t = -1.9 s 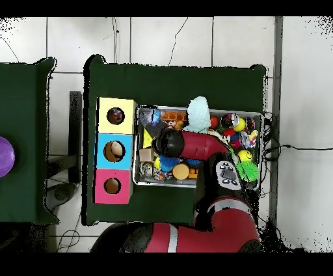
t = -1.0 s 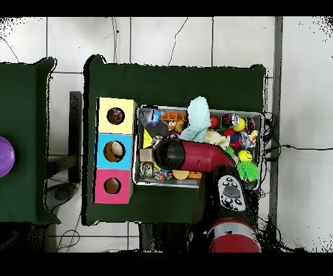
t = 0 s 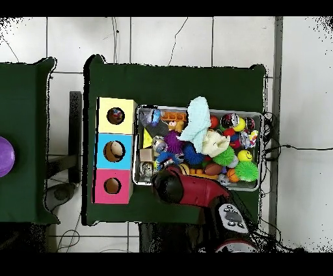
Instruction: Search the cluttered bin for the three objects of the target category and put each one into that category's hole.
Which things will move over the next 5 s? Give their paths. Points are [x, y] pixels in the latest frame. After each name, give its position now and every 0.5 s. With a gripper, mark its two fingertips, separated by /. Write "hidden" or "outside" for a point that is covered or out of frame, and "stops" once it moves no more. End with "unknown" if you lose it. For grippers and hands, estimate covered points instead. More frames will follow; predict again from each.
blue spiky ball: [168, 161] [170, 161] [171, 162] [197, 173] [215, 181] [221, 179] [223, 174] [234, 167] [240, 160] [240, 151] [240, 151]
gripper: [172, 161]/[177, 169] [176, 163]/[176, 163] [181, 164]/[181, 164] [202, 169]/[202, 169] [226, 187]/[226, 187] [230, 177]/[230, 177] [231, 174]/[231, 174] [242, 165]/[242, 165] [250, 156]/[255, 164] [252, 156]/[258, 164] [246, 156]/[253, 164]

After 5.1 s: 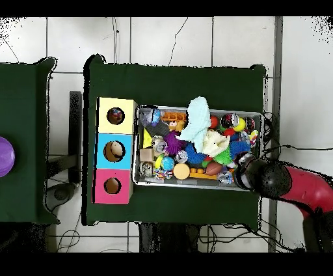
gripper: [239, 157]/[246, 165] [205, 159]/[213, 166] [196, 161]/[204, 167] [199, 169]/[207, 174] [185, 182]/[193, 186] [176, 196]/[185, 200] [174, 206]/[183, 209] [158, 204]/[167, 206] [153, 208]/[162, 210] [160, 215]/[169, 219] [161, 215]/[169, 218]

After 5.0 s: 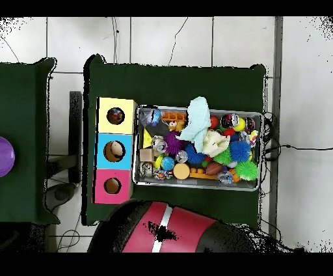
gripper: [161, 215]/[169, 218] [161, 215]/[169, 218] [161, 215]/[169, 218] [161, 212]/[170, 215] [163, 207]/[172, 210] [165, 203]/[174, 207] [164, 204]/[172, 208] [163, 203]/[171, 207] [162, 202]/[170, 206] [163, 197]/[171, 201] [163, 187]/[171, 191]

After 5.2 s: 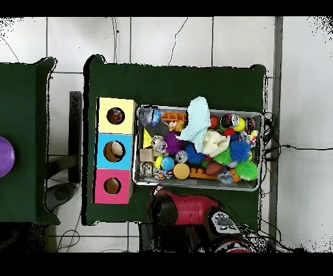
gripper: [163, 187]/[171, 192] [162, 188]/[170, 193] [161, 188]/[169, 194] [162, 181]/[170, 187] [163, 177]/[171, 184] [165, 176]/[173, 183] [168, 170]/[176, 177] [173, 157]/[181, 163] [174, 154]/[181, 160] [163, 158]/[171, 163] [162, 157]/[170, 162]

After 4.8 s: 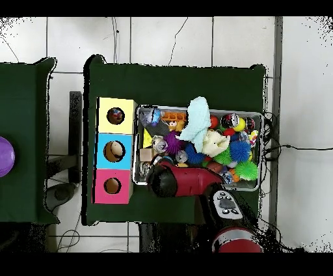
gripper: [162, 157]/[170, 162] [162, 158]/[170, 163] [166, 162]/[174, 167] [165, 167]/[174, 172] [163, 172]/[171, 176] [160, 173]/[168, 177] [159, 172]/[167, 176] [159, 170]/[168, 174] [159, 170]/[167, 174] [158, 171]/[166, 174] [155, 169]/[162, 172]

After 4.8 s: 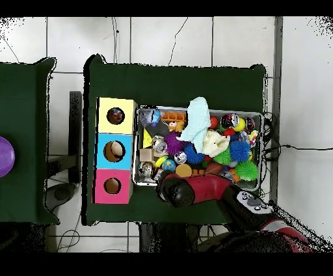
multicoloured patterned packet: [162, 177] [158, 174] [158, 174] [155, 175] [152, 176] [152, 179] [153, 182] [154, 188] [155, 196] [155, 201] [154, 204]
gripper: [156, 169]/[164, 173] [156, 170]/[156, 170] [156, 170]/[156, 170] [154, 173]/[154, 173] [152, 175]/[152, 175] [156, 177]/[156, 177] [158, 179]/[158, 179] [159, 187]/[159, 187] [159, 196]/[159, 196] [162, 201]/[162, 201] [159, 204]/[159, 204]

